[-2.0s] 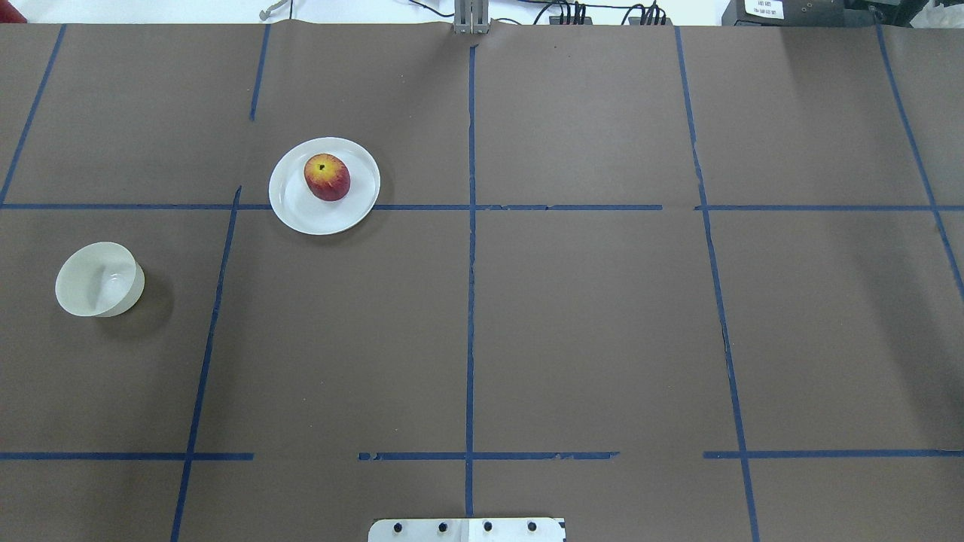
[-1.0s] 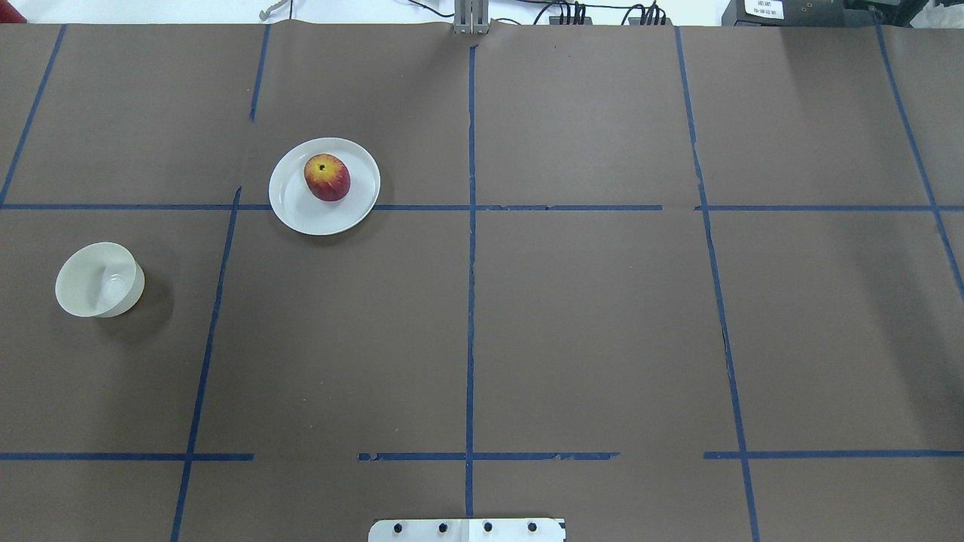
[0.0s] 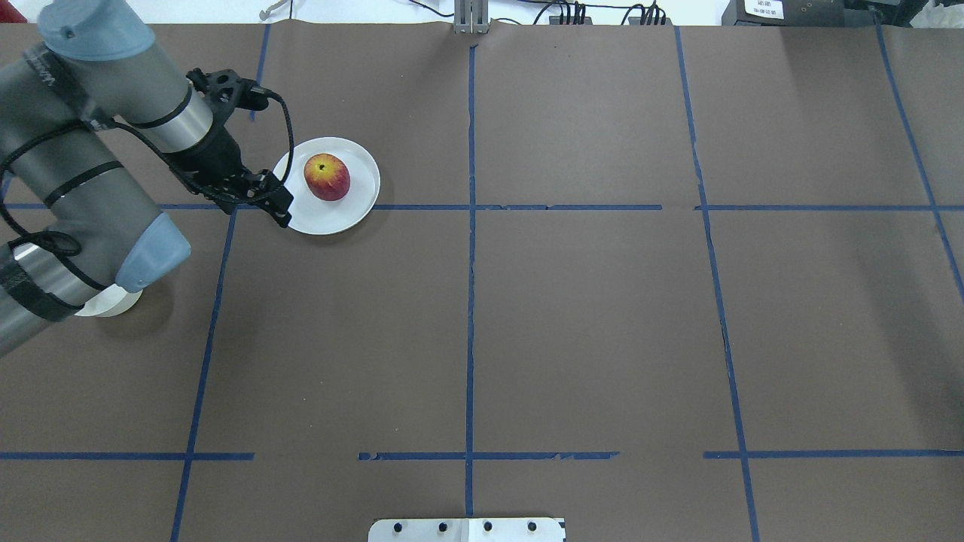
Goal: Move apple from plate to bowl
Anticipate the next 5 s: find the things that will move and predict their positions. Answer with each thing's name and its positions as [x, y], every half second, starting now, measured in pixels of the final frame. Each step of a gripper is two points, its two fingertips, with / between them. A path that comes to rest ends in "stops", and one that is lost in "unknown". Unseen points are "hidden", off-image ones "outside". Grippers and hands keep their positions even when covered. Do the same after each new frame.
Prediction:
red-yellow apple: [327, 178] [327, 178] [327, 178] [327, 178] [327, 178] [326, 177] [306, 171] [233, 169] [117, 222] [68, 256] [68, 260]
robot's left gripper: [243, 207]/[293, 219] [296, 165]/[348, 171] [300, 140]/[351, 149] [300, 152]/[350, 161] [301, 163]/[350, 173] [304, 167]/[350, 176] [306, 164]/[341, 171] [218, 153]/[255, 163] [106, 209]/[143, 221] [62, 241]/[99, 256] [63, 246]/[99, 261]

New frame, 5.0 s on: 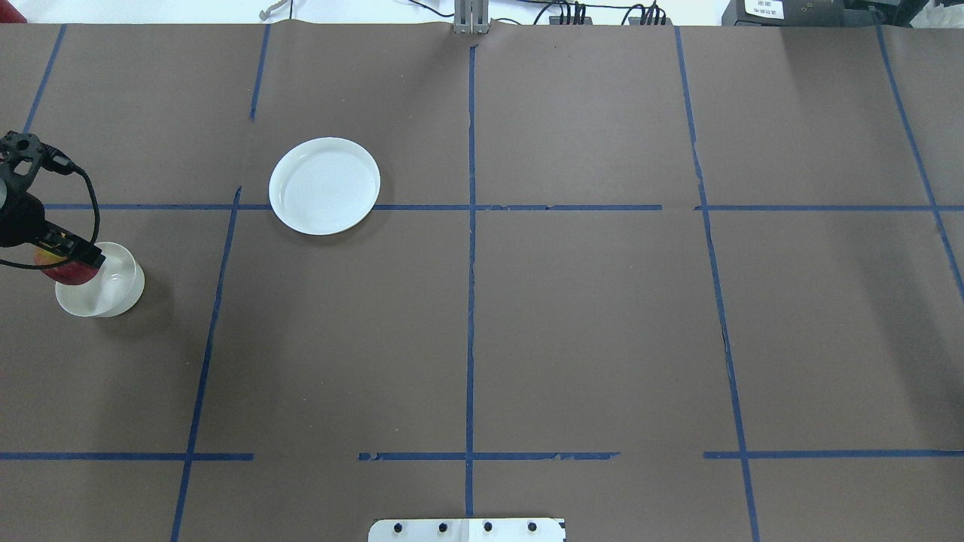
red-yellow apple: [68, 260] [73, 270] [78, 279] [83, 288] [88, 290] [94, 292] stops
robot's left gripper: [63, 246]/[99, 261] [62, 249]/[99, 264] [75, 266]/[110, 278] [79, 275]/[113, 287] [84, 277]/[117, 289] [82, 271]/[125, 287] [81, 263]/[126, 281] [0, 235]/[47, 259] outside outside outside

